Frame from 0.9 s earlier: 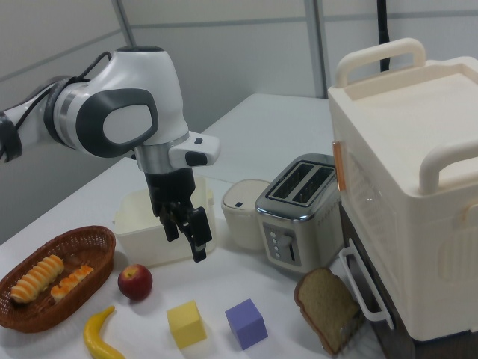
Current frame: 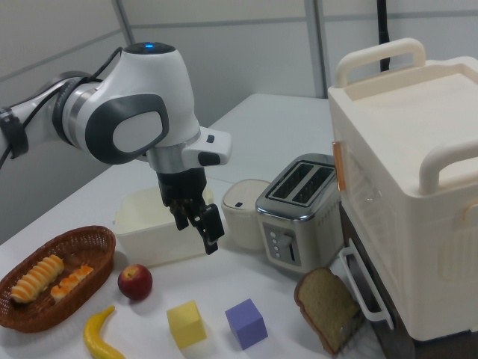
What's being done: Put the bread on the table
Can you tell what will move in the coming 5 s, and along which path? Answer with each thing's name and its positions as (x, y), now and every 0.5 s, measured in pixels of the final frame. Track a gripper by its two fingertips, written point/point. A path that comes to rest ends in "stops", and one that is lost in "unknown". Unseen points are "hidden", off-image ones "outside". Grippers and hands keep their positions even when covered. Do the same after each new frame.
small bread with orange topping: (72, 283) (72, 283) (72, 283) (72, 283) (73, 283) (74, 283) (89, 278) (116, 269) (141, 265) (164, 266) (184, 268)
gripper: (211, 250)/(185, 228) (190, 247)/(162, 231) (116, 240)/(90, 229) (63, 260)/(38, 254) (71, 281)/(53, 276) (79, 286)/(66, 284) (78, 275)/(75, 275) (92, 243)/(89, 242) (171, 275)/(153, 269) (209, 265)/(182, 253) (223, 256)/(195, 236)

